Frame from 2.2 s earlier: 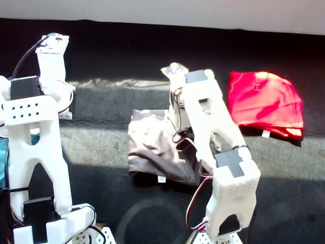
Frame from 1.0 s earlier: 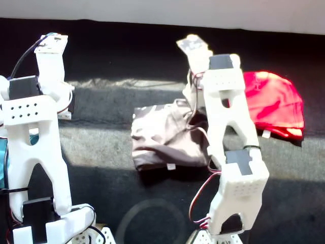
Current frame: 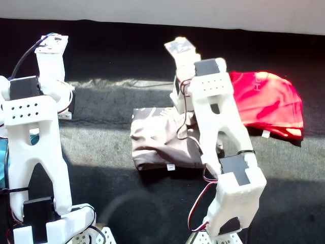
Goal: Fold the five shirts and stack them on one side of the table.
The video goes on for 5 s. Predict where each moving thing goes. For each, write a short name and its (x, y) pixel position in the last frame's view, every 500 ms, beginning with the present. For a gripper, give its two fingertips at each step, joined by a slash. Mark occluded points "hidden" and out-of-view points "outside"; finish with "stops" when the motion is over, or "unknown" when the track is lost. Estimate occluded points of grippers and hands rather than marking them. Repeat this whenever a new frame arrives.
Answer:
right gripper: (188, 118)/(198, 115) (184, 129)/(194, 125) (180, 139)/(190, 135) (188, 133)/(197, 130) (192, 133)/(201, 130) (197, 132)/(205, 130) (196, 137)/(204, 134) (190, 133)/(199, 130) (187, 137)/(195, 133) (185, 139)/(193, 135) (189, 134)/(197, 131)

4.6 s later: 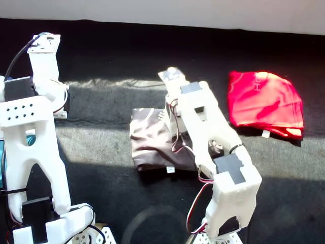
left gripper: (44, 129)/(51, 128) (44, 129)/(51, 128) (44, 129)/(51, 128) (44, 129)/(51, 128) (44, 129)/(51, 128) (44, 129)/(51, 128) (47, 130)/(54, 129) (59, 136)/(66, 137) (58, 136)/(65, 136) stops
right gripper: (185, 138)/(193, 135) (190, 133)/(198, 130) (186, 134)/(194, 131) (187, 136)/(195, 132) (203, 136)/(212, 134) (213, 140)/(221, 139) (221, 138)/(229, 137) (198, 127)/(206, 125) (205, 119)/(213, 117) (205, 124)/(213, 122) (201, 152)/(208, 149)

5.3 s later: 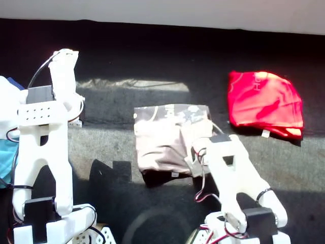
gray shirt: (175, 139) (177, 138) (177, 138) (177, 138) (178, 137) (178, 137) (178, 137) (177, 137) (177, 137) (178, 136) (206, 121)
right gripper: (204, 171)/(210, 168) (215, 164)/(220, 162) (215, 167)/(221, 165) (215, 169)/(221, 167) (219, 164)/(224, 163) (222, 164)/(228, 162) (226, 161)/(234, 159) (224, 143)/(237, 142) (207, 133)/(221, 132) (205, 129)/(210, 128) (232, 115)/(237, 114)

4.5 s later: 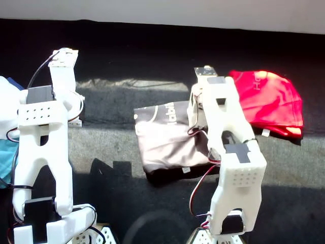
gray shirt: (178, 136) (206, 121) (235, 107) (259, 95) (266, 97) (267, 99) (267, 100) (268, 102) stops
right gripper: (205, 129)/(210, 128) (232, 115)/(237, 114) (260, 100)/(264, 101) (284, 89)/(288, 91) (293, 92)/(298, 94) (299, 89)/(311, 94) (290, 86)/(301, 90) (288, 97)/(297, 100) (291, 98)/(300, 101) (296, 95)/(305, 99) (300, 93)/(309, 96)

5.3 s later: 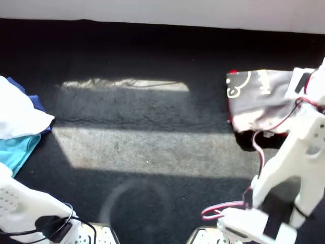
white shirt: (13, 111) (15, 111) (15, 111) (15, 111) (15, 111) (43, 110) (111, 110) (120, 125) (117, 130) (117, 130) (122, 126)
left gripper: outside outside outside outside outside outside (78, 93)/(84, 93) (79, 110)/(94, 112) (17, 131)/(34, 124) outside outside
right gripper: (295, 111)/(305, 114) (271, 157)/(281, 160) (264, 169)/(275, 172) (264, 169)/(274, 173) (264, 169)/(274, 173) (263, 170)/(273, 173) (261, 172)/(271, 175) (259, 171)/(271, 174) (209, 156)/(224, 153) (141, 162)/(154, 151) (155, 138)/(161, 133)

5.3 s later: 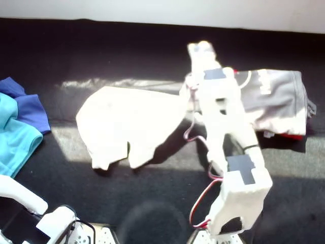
white shirt: (130, 121) (142, 112) (144, 123) (144, 123) (144, 123) (146, 119) (126, 121) (110, 121) (106, 122) (106, 119) (107, 116)
left gripper: outside outside (29, 164)/(44, 160) (78, 157)/(95, 160) (90, 159)/(99, 163) (91, 149)/(95, 151) (56, 119)/(61, 119) (30, 113)/(36, 112) (25, 115)/(31, 113) stops
right gripper: (196, 104)/(200, 103) (217, 90)/(222, 90) (214, 107)/(232, 107) (207, 117)/(225, 115) (203, 143)/(220, 138) (181, 164)/(196, 155) (174, 157)/(187, 148) (144, 160)/(156, 149) (127, 156)/(133, 149) (142, 130)/(147, 126) (156, 111)/(160, 108)

